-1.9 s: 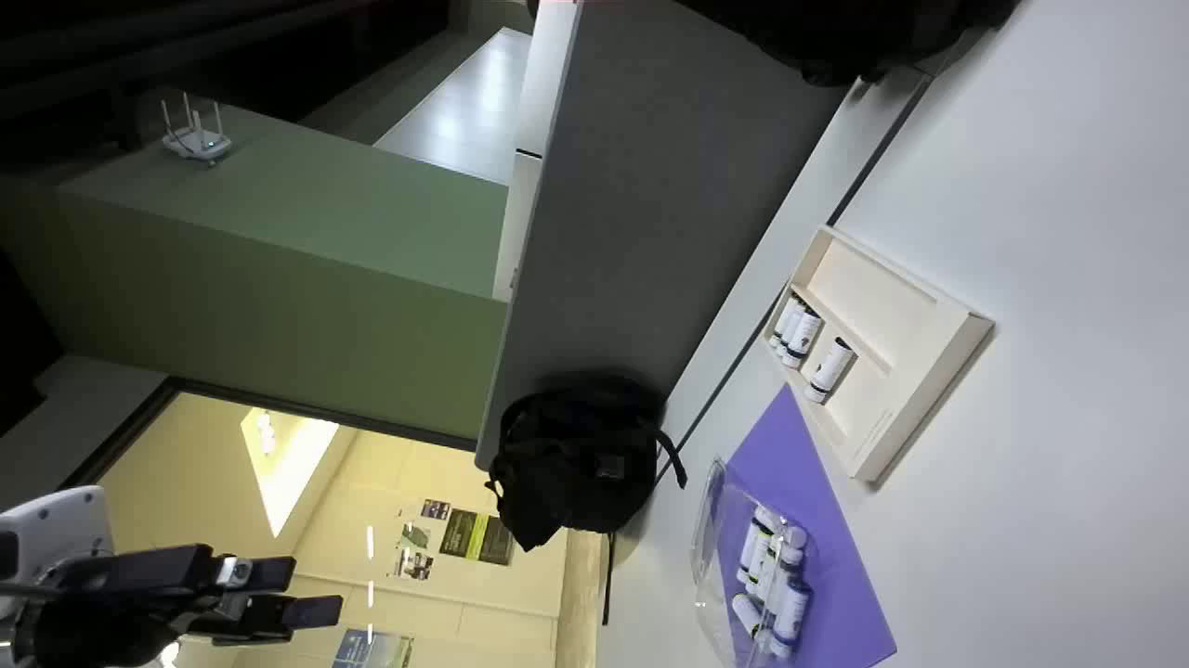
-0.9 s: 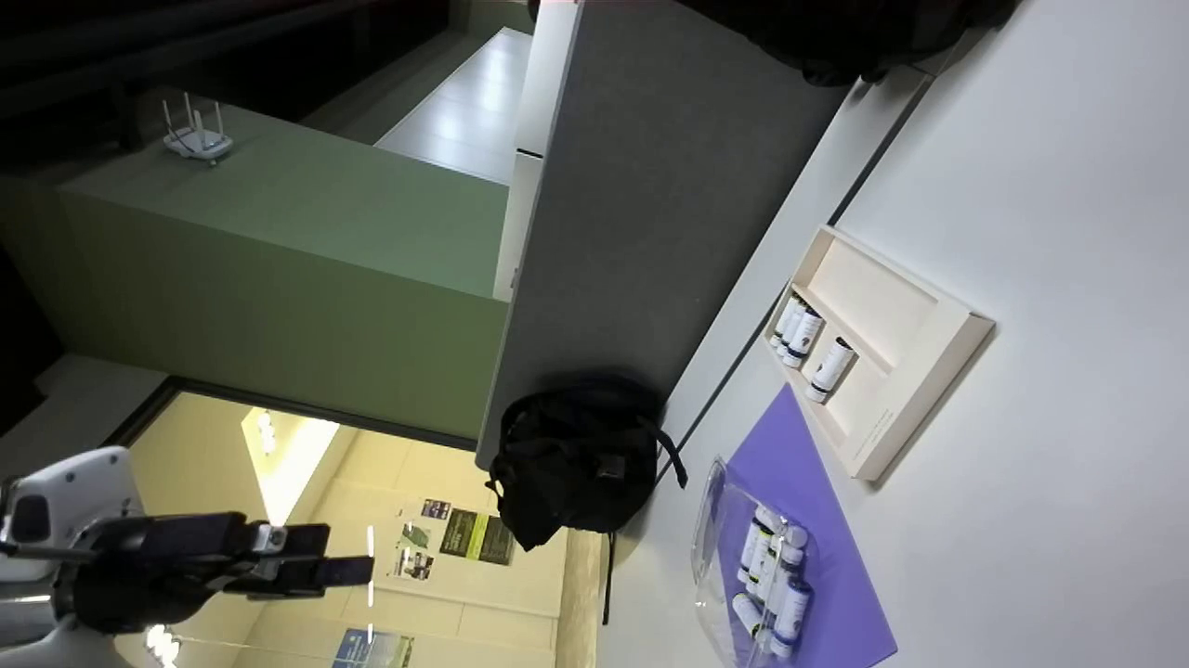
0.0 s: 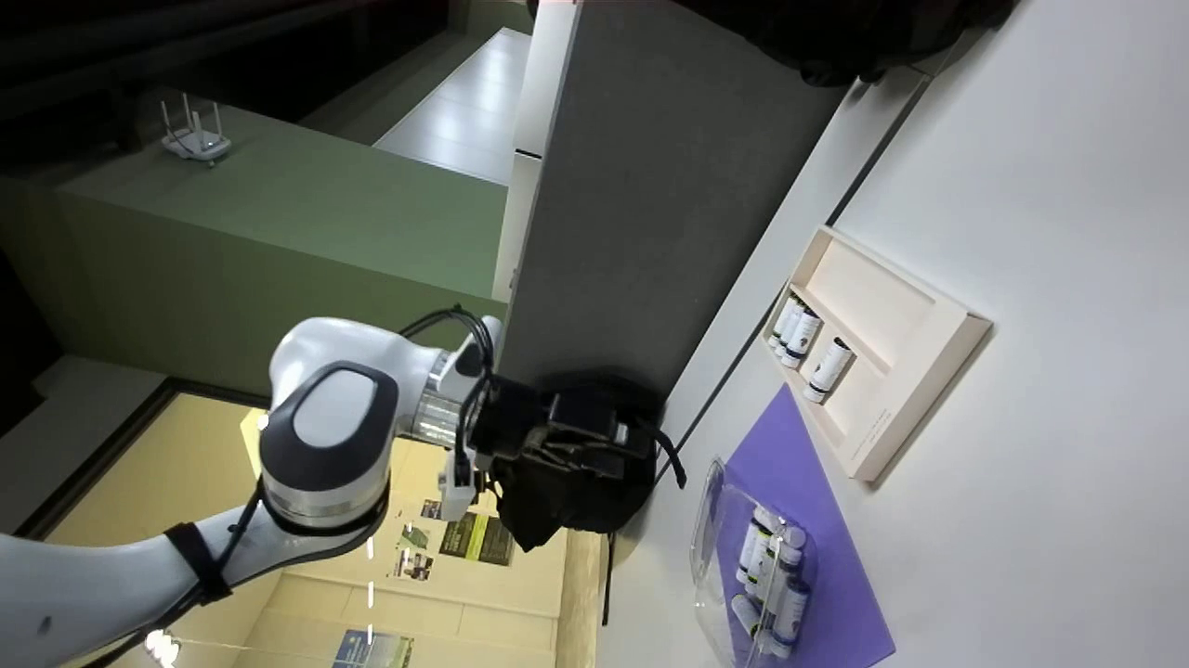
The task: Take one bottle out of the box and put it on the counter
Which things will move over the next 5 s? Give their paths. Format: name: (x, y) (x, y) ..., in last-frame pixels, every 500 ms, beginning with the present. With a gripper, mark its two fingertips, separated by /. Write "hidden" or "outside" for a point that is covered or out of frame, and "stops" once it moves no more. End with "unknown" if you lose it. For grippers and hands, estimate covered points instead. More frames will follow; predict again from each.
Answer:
gripper: (646, 446)/(617, 466) (625, 572)/(589, 585) (638, 578)/(600, 588) (719, 585)/(674, 577) (755, 597)/(707, 582) (771, 576)/(724, 561) (784, 584)/(738, 568) (787, 585)/(742, 571) (789, 586)/(748, 575) (776, 577)/(753, 572) (767, 567)/(752, 564)

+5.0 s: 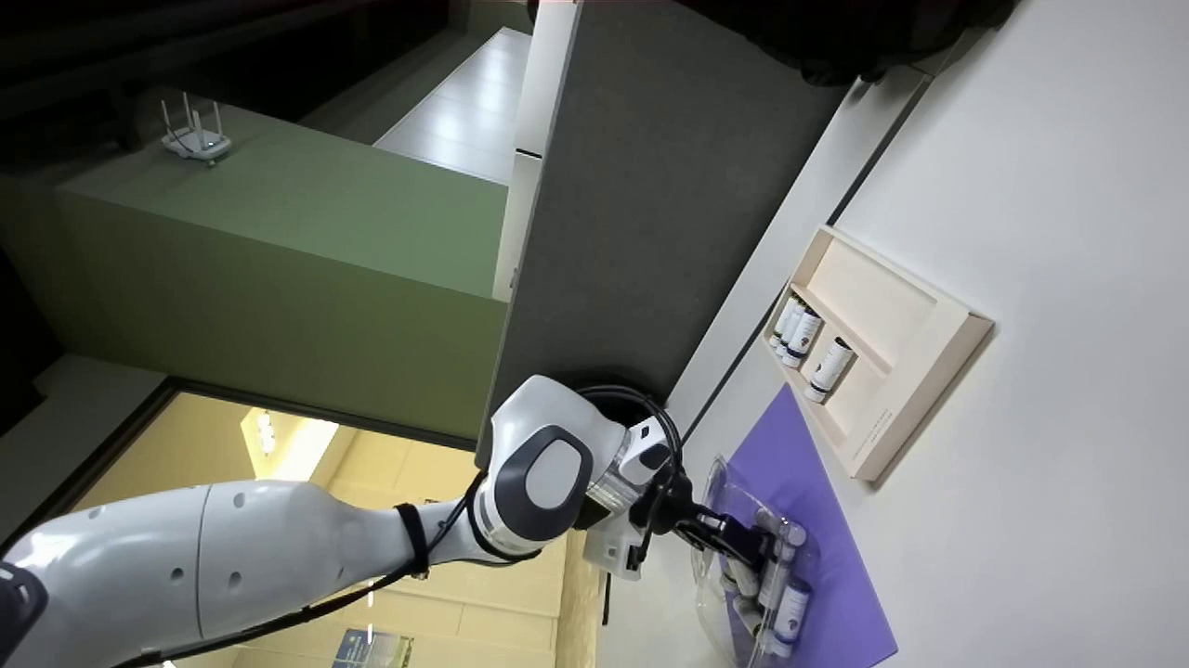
small white bottle with green base: (739, 562) (718, 535) (708, 458) (760, 344) (790, 382) (819, 432) (835, 482) (850, 497) (856, 497) (849, 490) (840, 484)
gripper: (767, 567)/(752, 564) (741, 539)/(726, 536) (736, 449)/(720, 447) (781, 320)/(765, 323) (818, 330)/(807, 333) (831, 411)/(823, 412) (845, 459)/(837, 459) (871, 493)/(862, 494) (868, 472)/(860, 474) (863, 472)/(851, 475) (860, 468)/(844, 471)

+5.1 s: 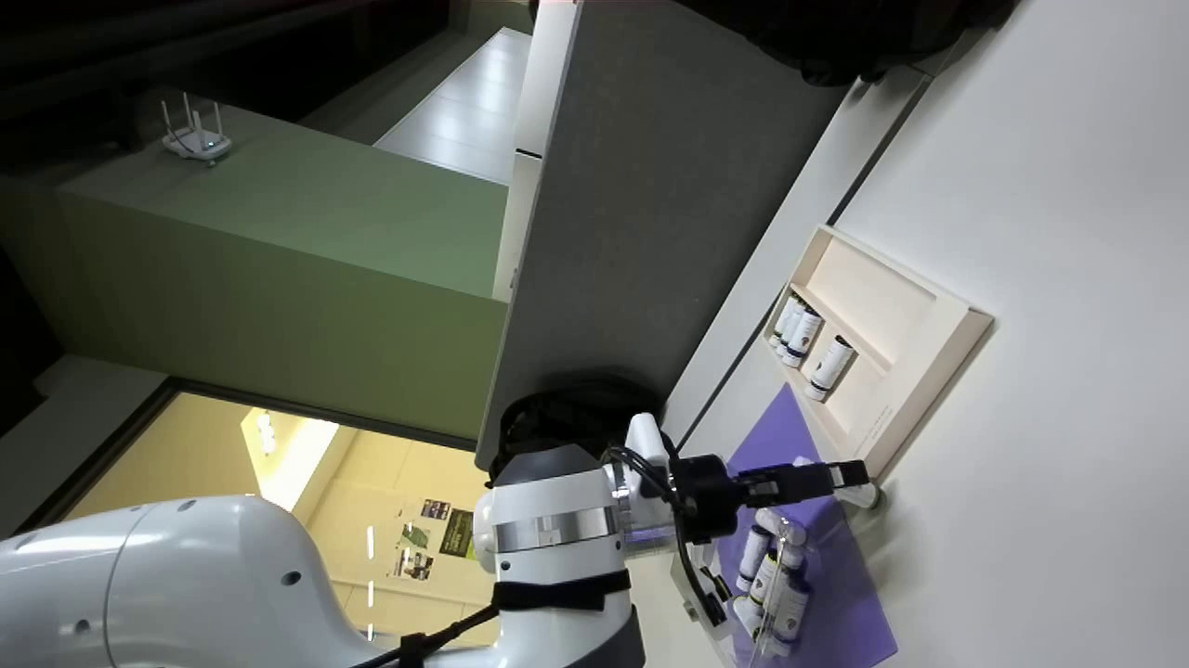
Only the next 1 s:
gripper: (859, 470)/(837, 473) (847, 475)/(807, 477) (810, 465)/(770, 466)

